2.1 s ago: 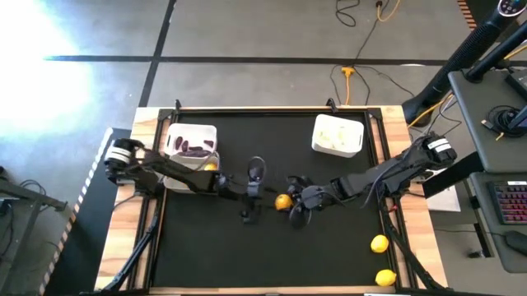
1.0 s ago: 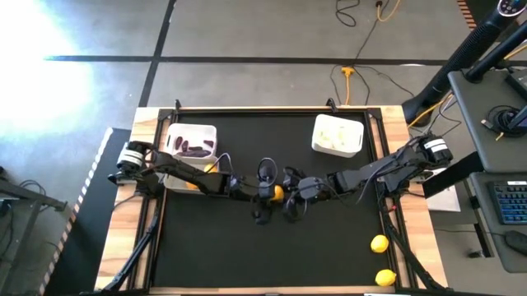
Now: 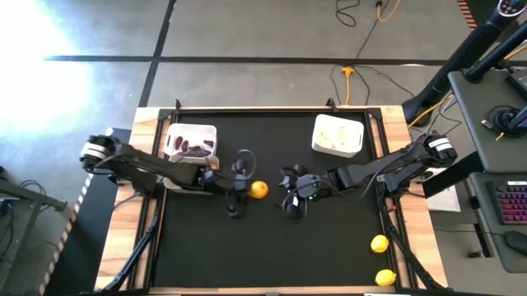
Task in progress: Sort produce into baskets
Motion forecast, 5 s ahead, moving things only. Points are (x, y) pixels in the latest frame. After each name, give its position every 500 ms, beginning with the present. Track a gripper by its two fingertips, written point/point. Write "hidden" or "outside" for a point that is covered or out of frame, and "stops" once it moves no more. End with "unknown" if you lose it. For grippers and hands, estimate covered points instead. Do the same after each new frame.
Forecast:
orange: (259, 190) (233, 181) (208, 172) (208, 173) hidden hidden hidden (193, 183) stops
left gripper: (260, 182)/(257, 199) (236, 173)/(233, 190) (212, 164)/(208, 181) (210, 166)/(207, 183) (207, 170)/(203, 187) (206, 171)/(202, 191) (222, 173)/(217, 193) (250, 208)/(248, 228) (269, 233)/(267, 255) (275, 250)/(272, 272) (274, 247)/(271, 270)
right gripper: (278, 184)/(278, 206) (280, 183)/(278, 204) (282, 181)/(278, 201) (282, 181)/(277, 201) (282, 181)/(278, 201) (287, 186)/(284, 207) (309, 225)/(306, 243) (337, 244)/(339, 264) (356, 249)/(362, 268) (366, 241)/(374, 258) (369, 235)/(377, 250)

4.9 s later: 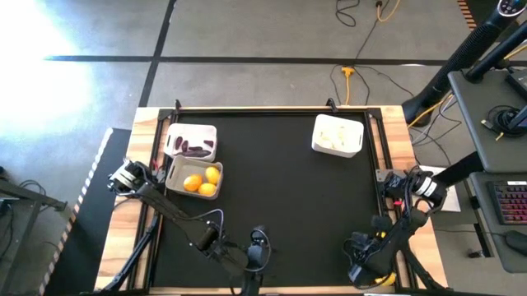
yellow lemon: (380, 241) hidden hidden hidden (260, 217) stops
left gripper: (277, 253)/(273, 277) (264, 220)/(262, 243) (227, 203)/(222, 224) (219, 202)/(212, 221) (224, 204)/(217, 224) (239, 204)/(235, 229) (261, 233)/(261, 256) (263, 234)/(265, 256) (260, 228)/(264, 249) (252, 225)/(256, 245) (237, 227)/(240, 248)
right gripper: (371, 235)/(379, 250) (361, 234)/(368, 249) (291, 210)/(295, 225) (265, 206)/(270, 221) (264, 212)/(269, 229) (300, 236)/(307, 254) (351, 263)/(361, 280) (364, 267)/(374, 283) (366, 265)/(376, 280) (347, 251)/(356, 266) (296, 219)/(302, 235)

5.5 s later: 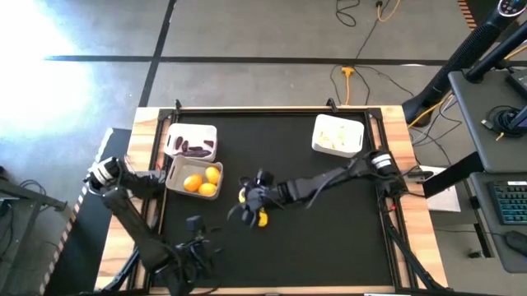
left gripper: (221, 229)/(223, 250) (233, 220)/(232, 240) (245, 211)/(240, 230) (253, 200)/(247, 219) (255, 189)/(251, 210) (254, 190)/(251, 205) (228, 174)/(225, 189) (218, 171)/(215, 187) (215, 171)/(212, 188) (238, 181)/(234, 200) (248, 192)/(244, 209)
right gripper: (245, 188)/(249, 204) (252, 197)/(256, 215) (258, 206)/(264, 225) (273, 213)/(279, 233) (294, 215)/(301, 234) (293, 206)/(300, 226) (292, 198)/(299, 218) (292, 195)/(298, 215) stops

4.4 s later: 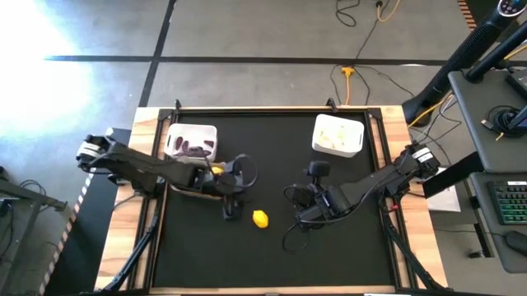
yellow lemon: (260, 219) (265, 220) (270, 221) (274, 222) (273, 224) (273, 224) hidden hidden hidden hidden hidden
left gripper: (236, 178)/(231, 198) (246, 190)/(242, 208) (257, 201)/(253, 217) (266, 210)/(263, 224) (268, 213)/(265, 224) (269, 212)/(265, 228) (272, 214)/(267, 229) (274, 216)/(269, 231) (273, 215)/(267, 229) (257, 202)/(251, 217) (241, 189)/(236, 205)
right gripper: (291, 191)/(298, 210) (291, 191)/(298, 211) (291, 191)/(298, 211) (291, 192)/(298, 211) (291, 191)/(298, 210) (291, 188)/(297, 207) (294, 193)/(300, 213) (297, 198)/(302, 218) (300, 202)/(305, 222) (303, 203)/(309, 223) (306, 204)/(312, 224)

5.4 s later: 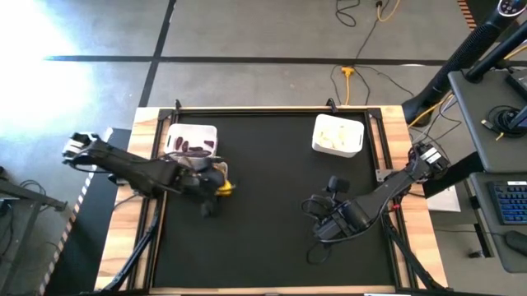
yellow lemon: (222, 187) (220, 184) (217, 182) stops
left gripper: (228, 179)/(223, 195) (226, 175)/(221, 193) (224, 170)/(219, 190) (222, 165)/(217, 188) (212, 150)/(220, 169) (211, 153)/(208, 182) (205, 167)/(202, 189) (206, 168)/(202, 188) (207, 168)/(204, 186) (212, 173)/(208, 192) (213, 173)/(210, 192)
right gripper: (309, 205)/(315, 224) (304, 199)/(309, 218) (299, 193)/(303, 211) (295, 187)/(297, 205) (310, 178)/(314, 182) (336, 169)/(338, 172) (343, 176)/(344, 178) (337, 179)/(338, 182) (331, 181)/(333, 183) stops

